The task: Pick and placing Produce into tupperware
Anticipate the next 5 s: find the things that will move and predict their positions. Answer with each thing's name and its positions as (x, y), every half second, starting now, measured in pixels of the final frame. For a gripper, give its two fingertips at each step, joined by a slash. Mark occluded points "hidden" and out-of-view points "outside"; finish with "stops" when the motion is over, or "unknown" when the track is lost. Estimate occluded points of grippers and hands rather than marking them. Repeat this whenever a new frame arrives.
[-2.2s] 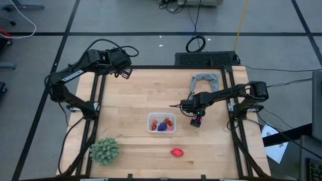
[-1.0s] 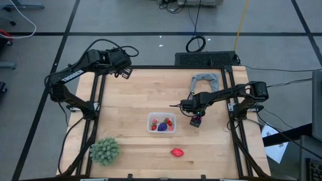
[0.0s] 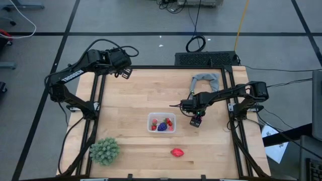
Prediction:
magenta toy fruit: (198, 117) hidden (175, 116) (169, 122) (163, 122) (164, 113) (168, 118) (168, 121) (168, 122) stops
robot's right gripper: (197, 120)/(199, 114) (195, 120)/(197, 113) (180, 118)/(183, 112) (167, 127)/(167, 121) (162, 127)/(161, 121) (164, 114)/(164, 106) (169, 119)/(169, 111) (170, 120)/(170, 113) (169, 124)/(169, 116) stops

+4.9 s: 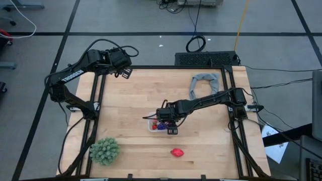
robot's right gripper: (168, 125)/(168, 117) (168, 125)/(169, 118) (168, 126)/(169, 118) (168, 126)/(169, 118) (170, 126)/(171, 119) (170, 126)/(171, 119) (170, 126)/(171, 119) (170, 128)/(171, 119) (169, 128)/(170, 118) (172, 127)/(173, 117) (176, 141)/(177, 130)

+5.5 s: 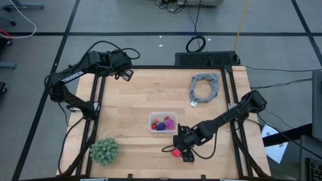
red ridged toy fruit: (177, 152) (177, 152) (177, 152) (177, 151) (176, 150) (175, 150) (175, 150) (173, 152) (169, 145) (163, 132) (159, 121)
robot's right gripper: (179, 154)/(178, 142) (179, 155)/(178, 144) (177, 155)/(176, 144) (177, 154)/(177, 144) (176, 154)/(176, 144) (175, 155)/(175, 145) (175, 154)/(175, 146) (175, 155)/(175, 148) (171, 155)/(170, 147) (163, 135)/(162, 127) (160, 124)/(160, 117)

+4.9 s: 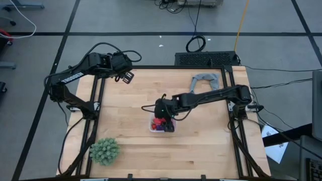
red ridged toy fruit: (159, 121) (159, 122) (160, 118) (161, 114) (161, 117) (160, 119) stops
robot's right gripper: (160, 125)/(159, 118) (160, 125)/(160, 118) (160, 124)/(160, 117) (163, 117)/(162, 110) (163, 121)/(163, 113) (161, 125)/(161, 118) stops

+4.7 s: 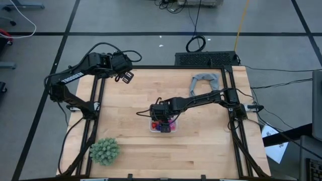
robot's left gripper: (119, 65)/(123, 68) (119, 65)/(123, 68) (119, 65)/(123, 68) (118, 62)/(122, 66) (101, 58)/(105, 61) (101, 81)/(103, 84) (127, 99)/(128, 103) (123, 89)/(124, 92) (118, 91)/(120, 94) (123, 95)/(124, 98) (126, 103)/(126, 107)
robot's right gripper: (160, 124)/(160, 116) (161, 124)/(160, 116) (161, 125)/(161, 115) (162, 124)/(161, 114) (172, 120)/(171, 109) (190, 122)/(188, 111) (198, 123)/(194, 114) (194, 109)/(194, 100) (201, 109)/(199, 100) (203, 111)/(201, 102) (204, 116)/(200, 107)

